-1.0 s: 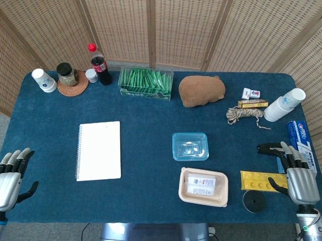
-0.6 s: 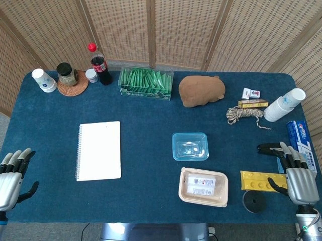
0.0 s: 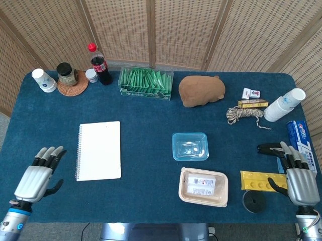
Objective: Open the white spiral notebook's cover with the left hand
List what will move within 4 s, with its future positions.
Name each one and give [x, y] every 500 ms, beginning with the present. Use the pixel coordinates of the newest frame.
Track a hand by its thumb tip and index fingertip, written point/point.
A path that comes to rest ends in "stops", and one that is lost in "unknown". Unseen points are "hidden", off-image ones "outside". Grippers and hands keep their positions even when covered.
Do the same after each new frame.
white spiral notebook: [99, 151] [99, 151] [99, 151] [99, 151] [98, 151] [97, 149] [94, 146] [89, 144] [87, 144]
left robot hand: [62, 180]/[66, 151] [97, 184]/[107, 157] [111, 184]/[121, 159] [115, 181]/[125, 156] [116, 179]/[125, 155] [115, 177]/[122, 153] [106, 172]/[112, 149] [80, 167]/[83, 142] [60, 163]/[59, 140]
right robot hand: [269, 178]/[275, 151] [273, 180]/[280, 152] [278, 182]/[286, 154] [280, 182]/[288, 154] [280, 183]/[289, 155] [281, 183]/[290, 154] [282, 182]/[292, 153] stops

